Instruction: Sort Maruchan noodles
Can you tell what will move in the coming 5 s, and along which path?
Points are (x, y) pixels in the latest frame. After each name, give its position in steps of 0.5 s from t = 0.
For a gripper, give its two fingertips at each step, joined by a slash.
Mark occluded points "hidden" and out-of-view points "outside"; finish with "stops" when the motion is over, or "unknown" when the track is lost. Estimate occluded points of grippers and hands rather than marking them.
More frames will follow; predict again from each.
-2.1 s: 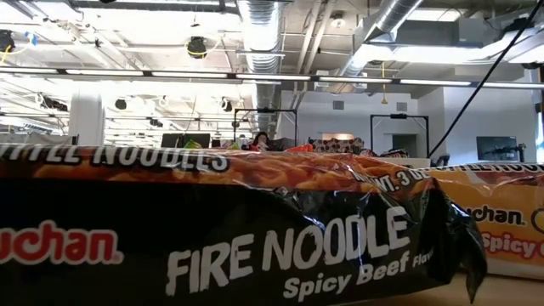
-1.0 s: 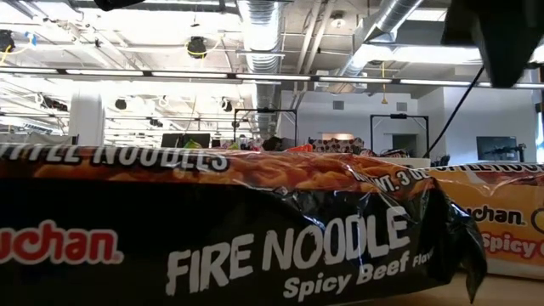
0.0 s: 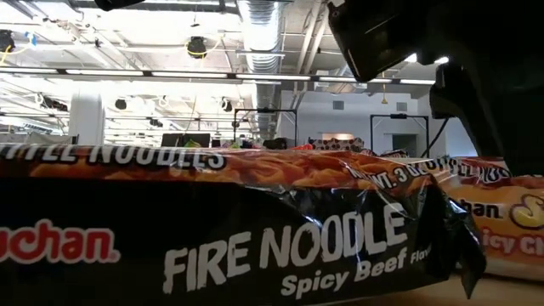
black Fire Noodle spicy beef packet: (224, 224) (213, 226) (209, 227) stops
orange spicy chicken noodle packet: (495, 218) (489, 216) (469, 185) (392, 142) (321, 135) (285, 133) (283, 134) (283, 140) (283, 147) stops
robot's left gripper: outside outside outside (144, 7)/outside (175, 23)/(174, 14) (181, 29)/(183, 22) (185, 39)/(189, 33) (191, 40)/(195, 34) stops
robot's right gripper: outside/(538, 242) (522, 230)/(521, 230) (481, 157)/(481, 157) (396, 118)/(396, 118) (319, 125)/(319, 125) (288, 123)/(288, 123) (282, 124)/(282, 124) (286, 140)/(286, 139) (285, 140)/(284, 137) (280, 131)/(282, 132) (294, 129)/(296, 132)

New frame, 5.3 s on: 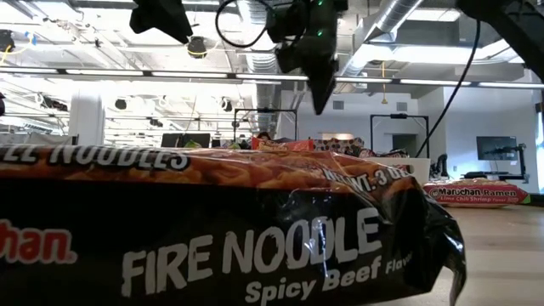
robot's left gripper: (188, 42)/(191, 36) (188, 36)/(190, 29) (188, 35)/(189, 28) (185, 29)/(185, 20) (178, 31)/(178, 22) (179, 30)/(179, 21) (178, 31)/(180, 21) (178, 31)/(180, 21) (178, 31)/(181, 21) (179, 34)/(183, 25) (178, 35)/(182, 25)
robot's right gripper: (317, 110)/(319, 115) (352, 74)/(354, 82) (425, 36)/(429, 48) outside outside outside outside outside outside outside outside

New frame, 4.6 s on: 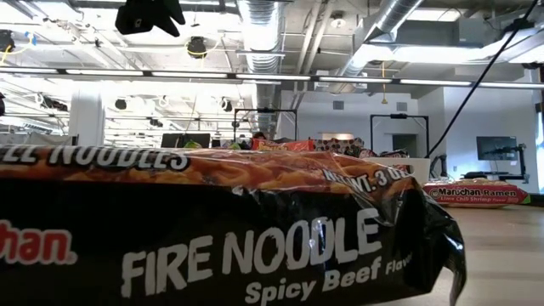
black noodle packet: hidden hidden hidden hidden hidden (399, 100) (385, 123) (386, 146) (387, 152) stops
robot's left gripper: (179, 34)/(183, 25) (179, 35)/(182, 25) (179, 35)/(182, 26) (180, 34)/(180, 26) (184, 42)/(185, 36) (184, 51)/(187, 45) stops
robot's right gripper: outside outside outside outside (449, 78)/(449, 78) (392, 90)/(393, 89) (384, 114)/(384, 114) (386, 138)/(385, 138) (388, 145)/(385, 143) (397, 145)/(390, 139) (396, 131)/(391, 127)

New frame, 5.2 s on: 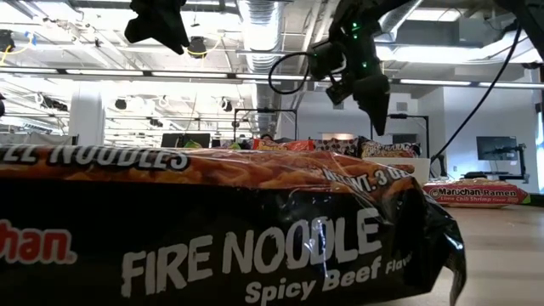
black noodle packet: (389, 154) (389, 154) (389, 154) (389, 154) (390, 155) (394, 160) (402, 162) stops
robot's left gripper: (183, 53)/(187, 47) (183, 53)/(187, 48) (183, 54)/(187, 49) (183, 55)/(187, 50) (182, 55)/(187, 50) (182, 55)/(188, 50) (182, 55)/(187, 50) (182, 55)/(187, 50) (182, 55)/(187, 50) (183, 51)/(187, 44) (171, 42)/(173, 32)
robot's right gripper: (386, 134)/(385, 134) (375, 139)/(377, 141) (366, 141)/(368, 143) (364, 141)/(366, 143) (363, 147)/(364, 148) (374, 161)/(375, 161) (376, 171)/(377, 170) (382, 154)/(383, 154) (406, 142)/(407, 143) (385, 94)/(387, 96) (413, 55)/(417, 63)

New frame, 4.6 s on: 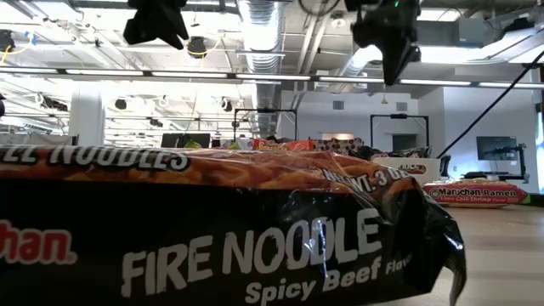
pink lime chili shrimp ramen packet: hidden hidden hidden hidden hidden hidden (541, 226) (487, 147) (401, 88) (318, 78) (279, 77)
robot's left gripper: (183, 48)/(187, 41) (167, 41)/(168, 31) (157, 30)/(157, 19) (149, 21)/(148, 7) (145, 19)/(147, 6) (149, 24)/(151, 11) (153, 34)/(157, 17) (153, 35)/(160, 15) (160, 31)/(166, 10) (166, 43)/(174, 25) (204, 53)/(214, 35)
robot's right gripper: (387, 84)/(389, 86) (425, 47)/(428, 58) outside outside outside outside outside outside (365, 39)/(365, 40) (303, 57)/(303, 57) (287, 69)/(288, 69)

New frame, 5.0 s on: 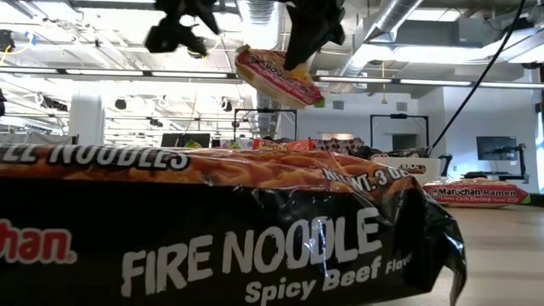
pink lime chili shrimp ramen packet: (279, 77) (278, 76) (269, 71) (272, 62) (276, 63) (281, 65) (281, 72) (264, 93) (235, 108) (207, 123) (202, 135)
robot's left gripper: (204, 53)/(214, 35) (237, 64)/(248, 46) (243, 60)/(253, 42) (247, 74)/(258, 55) (249, 64)/(255, 52) (253, 55)/(253, 54) (253, 54)/(253, 54) (249, 68)/(249, 68) (219, 89)/(219, 89) (202, 98)/(202, 98) (199, 109)/(199, 109)
robot's right gripper: (287, 69)/(288, 69) (285, 69)/(285, 70) (277, 65)/(277, 65) (274, 59)/(274, 59) (276, 58)/(276, 58) (278, 58)/(278, 59) (276, 50)/(280, 54) (293, 21)/(297, 28) (312, 20)/(315, 26) (315, 32)/(319, 36) (315, 32)/(319, 36)

